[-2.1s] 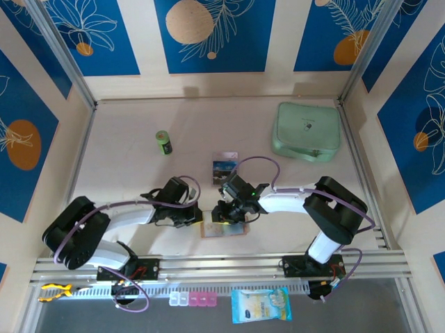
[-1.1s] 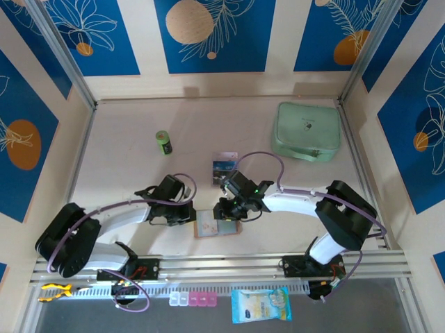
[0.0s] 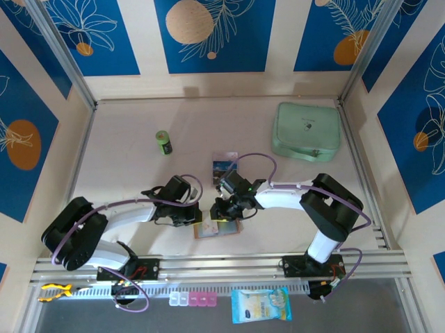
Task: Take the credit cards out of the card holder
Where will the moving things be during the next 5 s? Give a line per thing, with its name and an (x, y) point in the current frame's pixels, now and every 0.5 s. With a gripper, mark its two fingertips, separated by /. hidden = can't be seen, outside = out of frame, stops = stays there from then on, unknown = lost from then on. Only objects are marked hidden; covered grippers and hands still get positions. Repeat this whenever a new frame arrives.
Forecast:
white credit card: (210, 222) (211, 222) (213, 222) (218, 221) (219, 221) (219, 222) (219, 222) (219, 222) (222, 215) (230, 202) (236, 177)
robot's right gripper: (213, 218)/(217, 219) (213, 218)/(215, 218) (215, 217)/(216, 217) (222, 215)/(223, 215) (221, 217)/(222, 217) (220, 217)/(221, 217) (219, 218)/(222, 218) (220, 221)/(222, 221) (224, 219)/(224, 218) (235, 203)/(236, 203) (243, 178)/(243, 178)

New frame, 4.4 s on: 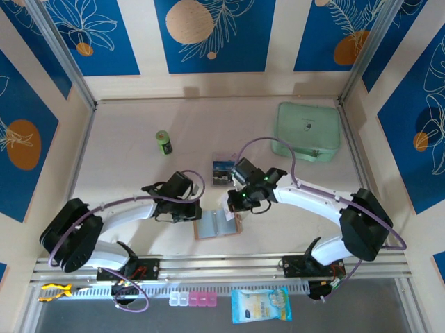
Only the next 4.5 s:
white credit card: (228, 207) (236, 180) (236, 164) (229, 148) (227, 155) stops
robot's left gripper: (200, 217)/(200, 217) (197, 214)/(197, 214) (192, 216)/(193, 216) (188, 216)/(189, 216) (185, 217)/(187, 217) (173, 213)/(189, 212) (157, 197)/(181, 196) (135, 172)/(160, 171) (120, 168)/(145, 166) (130, 160)/(154, 161)
robot's right gripper: (232, 207)/(233, 207) (243, 182)/(243, 182) (242, 163)/(242, 163) (235, 148)/(235, 148) (234, 155)/(234, 153) (237, 150)/(241, 141) (248, 183)/(264, 167) (272, 172)/(294, 166) (284, 154)/(307, 155) (281, 155)/(303, 154)

